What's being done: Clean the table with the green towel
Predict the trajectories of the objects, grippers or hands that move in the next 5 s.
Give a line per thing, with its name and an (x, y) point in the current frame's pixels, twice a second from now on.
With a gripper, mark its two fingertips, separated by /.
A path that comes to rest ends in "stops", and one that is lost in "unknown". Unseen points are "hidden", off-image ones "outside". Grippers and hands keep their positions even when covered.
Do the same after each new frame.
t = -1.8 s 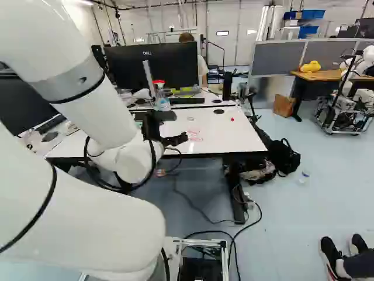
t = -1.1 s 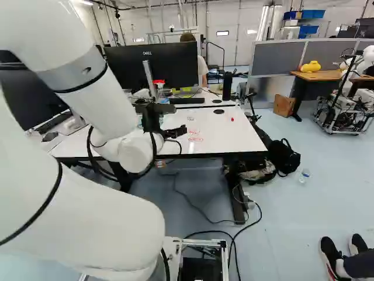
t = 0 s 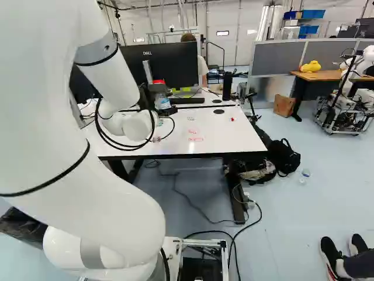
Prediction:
robot's right gripper: (151, 110)/(175, 109) (148, 108)/(171, 106) (145, 105)/(167, 103) (141, 106)/(162, 104) (143, 110)/(163, 108) (142, 114)/(161, 112) (142, 120)/(161, 119) (146, 120)/(157, 120) (151, 120)/(152, 120) (151, 117)/(152, 117) (154, 112)/(155, 112)

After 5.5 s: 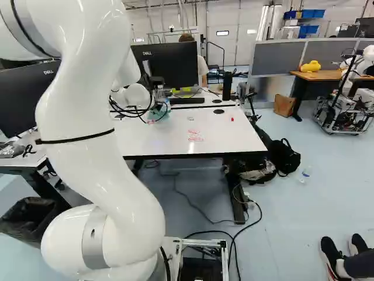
green towel: (157, 114) (163, 116) (168, 118) (175, 120) (183, 121) (189, 123) (195, 125) (198, 129) (198, 133) (197, 136) (196, 138)
robot's right gripper: (159, 109)/(161, 109) (165, 111)/(166, 111) (171, 114)/(172, 114) (178, 116)/(179, 116) (186, 118)/(187, 118) (194, 119)/(196, 120) (201, 121)/(203, 121) (200, 124)/(202, 124) (199, 131)/(200, 131) (197, 137)/(199, 137) (196, 140)/(198, 141)

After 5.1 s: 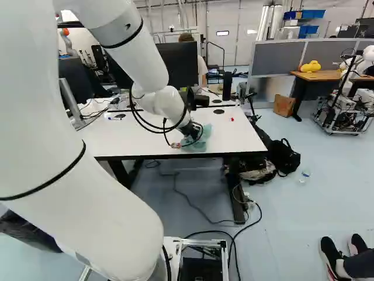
green towel: (196, 138) (196, 138) (198, 137) (201, 133) (201, 129) (198, 130) (194, 131) (194, 134) (197, 136) (200, 136) (202, 133)
robot's right gripper: (196, 140)/(198, 141) (196, 140)/(198, 141) (198, 138)/(199, 139) (202, 133)/(204, 134) (202, 129)/(204, 129) (195, 127)/(197, 128) (192, 132)/(193, 132) (190, 136)/(192, 137) (197, 140)/(199, 140) (205, 139)/(207, 140) (205, 134)/(207, 134)

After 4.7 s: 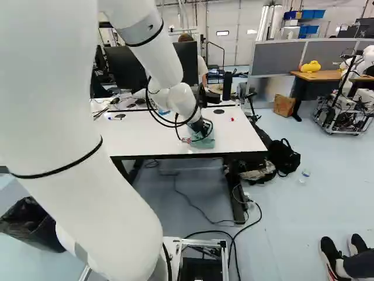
green towel: (202, 136) (202, 131) (201, 127) (198, 127) (194, 130) (192, 133) (189, 135) (184, 134) (177, 135) (169, 137) (167, 137)
robot's right gripper: (205, 137)/(207, 137) (205, 132)/(207, 132) (205, 127)/(206, 128) (198, 126)/(200, 127) (193, 130)/(195, 131) (190, 135)/(192, 135) (190, 137)/(192, 137) (182, 133)/(184, 133) (173, 132)/(174, 132) (165, 135)/(166, 135) (164, 135)/(166, 135)

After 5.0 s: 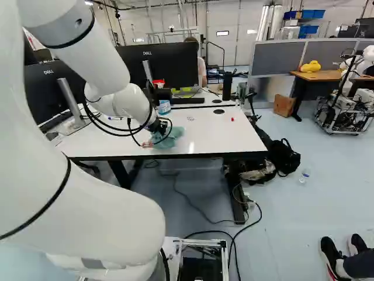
green towel: (167, 137) (167, 134) (167, 124) (173, 121) (178, 120) (183, 119) (187, 120) (186, 123) (186, 125) (185, 126) (188, 129)
robot's right gripper: (164, 135)/(166, 135) (165, 131)/(166, 132) (167, 121)/(169, 121) (172, 117)/(174, 117) (181, 115)/(183, 115) (186, 112)/(188, 112) (187, 117)/(188, 117) (187, 121)/(188, 121) (186, 124)/(188, 124) (185, 128)/(187, 129) (189, 132)/(190, 132)

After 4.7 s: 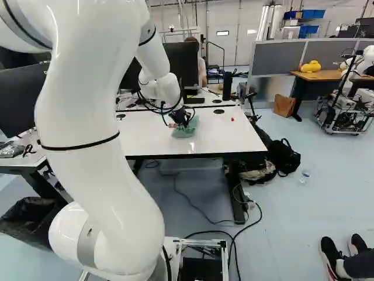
green towel: (185, 127) (190, 130) (196, 130) (197, 127) (191, 126) (185, 126) (180, 129) (183, 131) (185, 131) (187, 128) (185, 127)
robot's right gripper: (186, 130)/(188, 130) (192, 133)/(193, 133) (200, 132)/(201, 132) (199, 128)/(201, 128) (192, 126)/(194, 126) (184, 126)/(186, 127) (180, 130)/(182, 130) (183, 134)/(185, 134) (191, 132)/(193, 132) (192, 128)/(193, 128) (185, 127)/(186, 128)

